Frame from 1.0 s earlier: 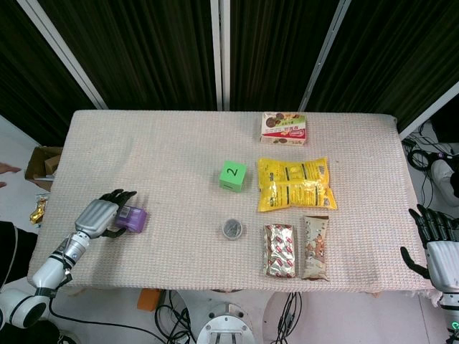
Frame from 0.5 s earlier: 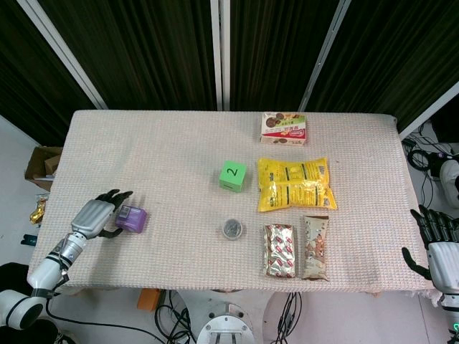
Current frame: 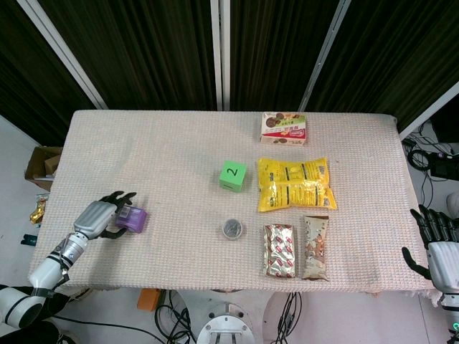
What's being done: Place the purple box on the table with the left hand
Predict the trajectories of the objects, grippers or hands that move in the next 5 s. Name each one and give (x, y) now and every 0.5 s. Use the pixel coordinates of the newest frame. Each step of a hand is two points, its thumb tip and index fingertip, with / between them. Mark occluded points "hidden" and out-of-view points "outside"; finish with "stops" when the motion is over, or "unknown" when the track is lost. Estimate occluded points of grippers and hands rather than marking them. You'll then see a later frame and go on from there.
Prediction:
purple box: (131, 219) (129, 214) (125, 206) hidden hidden hidden (123, 204) stops
left robot hand: (126, 229)/(136, 193) (125, 223)/(134, 191) (117, 215)/(133, 186) (120, 212)/(137, 185) (125, 215)/(141, 190) (129, 219)/(146, 191) (114, 218)/(126, 181) (111, 216)/(119, 175) (116, 214)/(123, 173) (122, 214)/(131, 176) (123, 213)/(132, 177)
right robot hand: (404, 248)/(411, 209) (404, 248)/(411, 210) (403, 249)/(410, 211) (404, 249)/(410, 211) (405, 249)/(412, 211) (407, 249)/(414, 211) (404, 251)/(411, 212) (400, 252)/(406, 213) (396, 254)/(402, 213) stops

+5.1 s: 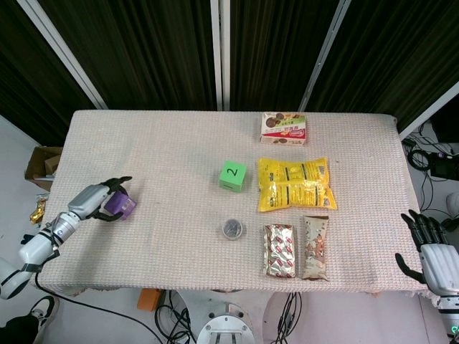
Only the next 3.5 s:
purple box: (120, 205) (118, 207) (118, 207) (109, 200) hidden hidden (115, 212) (113, 211)
left robot hand: (123, 213)/(132, 177) (123, 214)/(133, 178) (123, 213)/(132, 177) (114, 207)/(127, 175) (110, 208)/(125, 178) (119, 218)/(134, 182) (121, 230)/(125, 186) (90, 234)/(72, 186)
right robot hand: (397, 254)/(402, 214) (397, 254)/(402, 214) (397, 253)/(401, 214) (398, 253)/(403, 214) (399, 254)/(404, 215) (400, 254)/(405, 216) (403, 254)/(408, 215) (410, 252)/(415, 213)

